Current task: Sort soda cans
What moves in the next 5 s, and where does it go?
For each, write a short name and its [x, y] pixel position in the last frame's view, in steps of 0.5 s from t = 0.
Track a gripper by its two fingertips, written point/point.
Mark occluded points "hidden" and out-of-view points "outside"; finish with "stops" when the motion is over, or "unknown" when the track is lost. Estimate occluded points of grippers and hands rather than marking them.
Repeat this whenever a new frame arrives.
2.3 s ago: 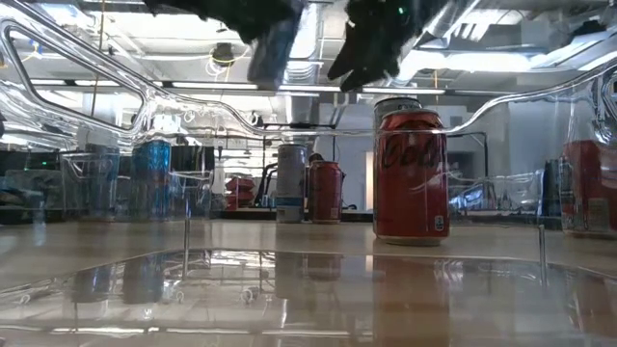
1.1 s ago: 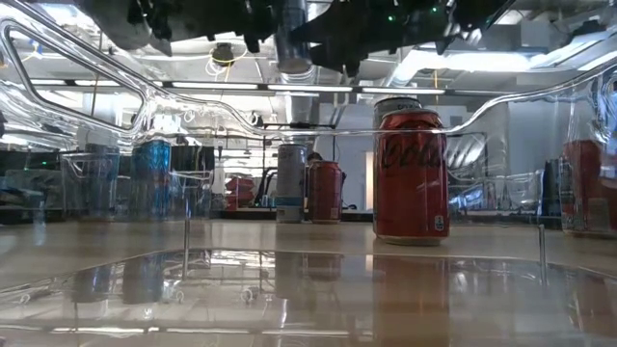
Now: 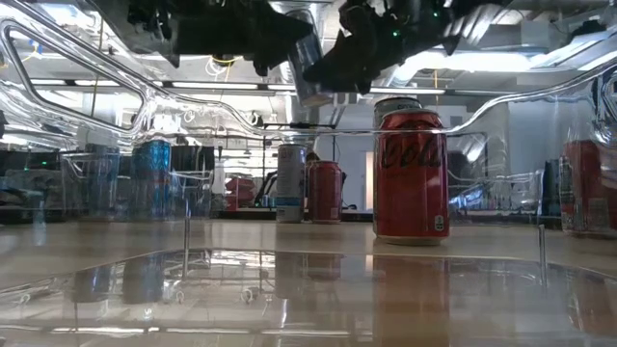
slim blue and silver can: [307, 58] [292, 62] [267, 68] [211, 90] [180, 148] [171, 172] [176, 179] [176, 183] [174, 184] [172, 184] [168, 182]
robot's left gripper: [311, 44]/[313, 29] [308, 58]/[309, 44] [270, 46]/[275, 38] [208, 80]/[218, 75] [176, 129]/[190, 126] [162, 142]/[178, 139] [166, 149]/[183, 146] [175, 169]/[192, 167] [173, 170]/[191, 170] [173, 161]/[190, 161] [161, 158]/[179, 159]
robot's right gripper: [307, 82]/[311, 91] [312, 92]/[316, 101] [304, 70]/[312, 87] [307, 65]/[317, 87] [313, 78]/[322, 98] [327, 106]/[335, 120] [322, 96]/[329, 110] stops

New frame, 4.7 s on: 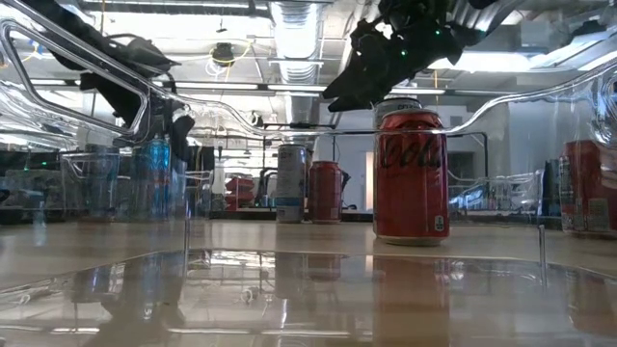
robot's left gripper: [167, 157]/[185, 158] [159, 157]/[177, 157] [158, 159]/[175, 159] [156, 159]/[175, 160] [161, 156]/[179, 157] [170, 146]/[188, 146] [168, 120]/[187, 117] [166, 62]/[179, 49] [159, 46]/[170, 32] [161, 56]/[173, 45] [167, 83]/[172, 72]
robot's right gripper: [323, 95]/[329, 109] [324, 96]/[329, 111] [326, 100]/[331, 114] [326, 100]/[331, 114] [326, 100]/[331, 114] [323, 95]/[329, 109] [309, 58]/[316, 76] [249, 69]/[260, 86] [212, 100]/[214, 102] [223, 130]/[224, 130] [257, 87]/[257, 88]

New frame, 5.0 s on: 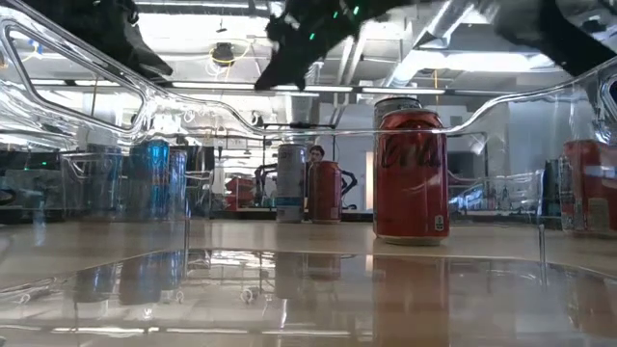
robot's left gripper: [167, 83]/[172, 72] [179, 92]/[188, 82] [191, 115]/[201, 110] [194, 114]/[205, 107] [199, 107]/[209, 102] [207, 88]/[216, 84] [209, 82]/[218, 79] [214, 72]/[222, 70] [216, 65]/[224, 64] [216, 72]/[224, 71] [216, 74]/[224, 73]
robot's right gripper: [257, 87]/[257, 88] [307, 81]/[307, 83] [368, 112]/[369, 114] [414, 97]/[415, 98] [486, 63]/[485, 66] outside outside outside outside outside outside

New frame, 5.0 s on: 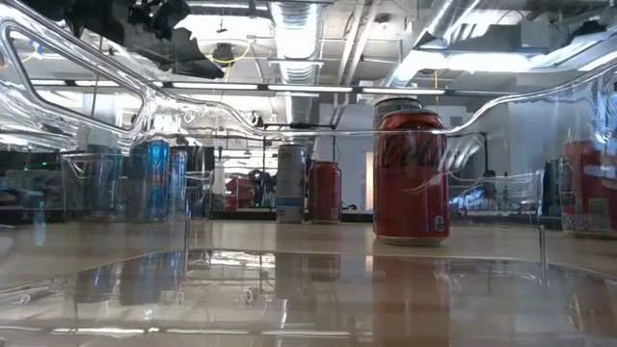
slim blue and silver can: hidden hidden hidden hidden hidden [586, 114] [513, 94] [411, 97] [341, 110] [305, 119] [274, 124]
robot's left gripper: [216, 74]/[224, 73] [215, 75]/[223, 74] [215, 76]/[223, 76] [215, 76]/[223, 76] [215, 76]/[223, 76] [217, 76]/[223, 75] [217, 77]/[223, 75] [221, 75]/[224, 72] [237, 100]/[235, 95] [260, 119]/[259, 116] [267, 119]/[269, 118]
robot's right gripper: outside outside outside outside outside [588, 65]/[595, 73] [516, 70]/[534, 77] [403, 59]/[421, 73] [323, 100]/[338, 115] [294, 107]/[307, 125] [282, 92]/[294, 110]

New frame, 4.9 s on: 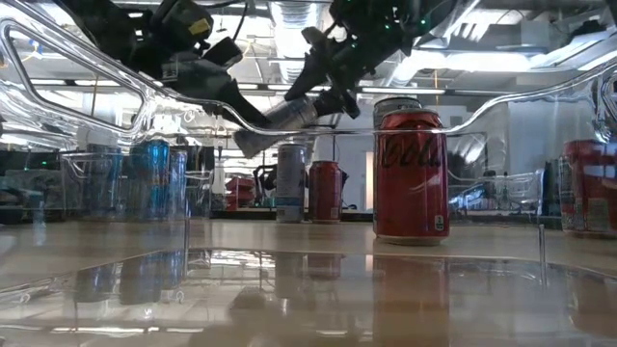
slim blue and silver can: [276, 126] [265, 114] [266, 116] [269, 102] [274, 94] [276, 72] [277, 64] [286, 93] [289, 105] [290, 110] [290, 115]
robot's left gripper: [266, 121]/[268, 119] [269, 121]/[270, 119] [269, 120]/[270, 119] [273, 112]/[276, 108] [277, 101]/[281, 94] [284, 79]/[289, 71] [288, 71]/[292, 62] [284, 88]/[286, 83] [286, 81]/[289, 74] [289, 72]/[291, 63] [311, 87]/[312, 77]
robot's right gripper: [286, 96]/[298, 115] [278, 85]/[288, 103] [278, 85]/[289, 103] [278, 68]/[291, 93] [285, 63]/[302, 87] [281, 52]/[294, 82] [280, 49]/[288, 69] [284, 84]/[291, 92] [288, 100]/[294, 106] [286, 99]/[292, 105] [288, 104]/[293, 110]

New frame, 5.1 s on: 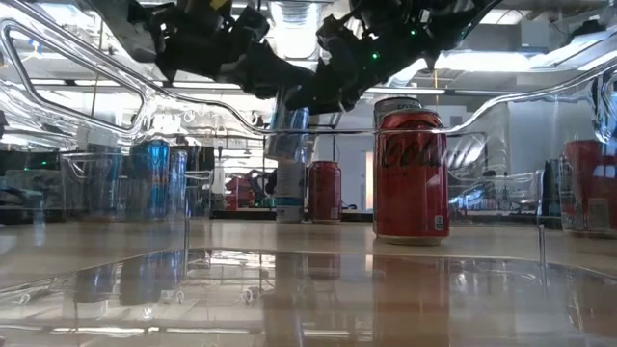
slim blue and silver can: [290, 116] [290, 116] [288, 110] [241, 82] [206, 116] [197, 139] [192, 144] [182, 135] [166, 124] [158, 124] [152, 127]
robot's left gripper: [311, 84]/[312, 75] [308, 85]/[308, 77] [302, 78]/[305, 70] [248, 53]/[255, 46] [206, 92]/[217, 88] [203, 111]/[215, 108] [193, 117]/[206, 115] [183, 101]/[195, 98] [160, 85]/[176, 83] [141, 90]/[160, 88] [135, 112]/[155, 111]
robot's right gripper: [289, 105]/[294, 112] [289, 105]/[294, 111] [287, 101]/[293, 109] [287, 100]/[299, 113] [285, 95]/[298, 109] [285, 94]/[298, 108] [286, 98]/[299, 111] [286, 98]/[299, 111] [285, 96]/[298, 110] stops

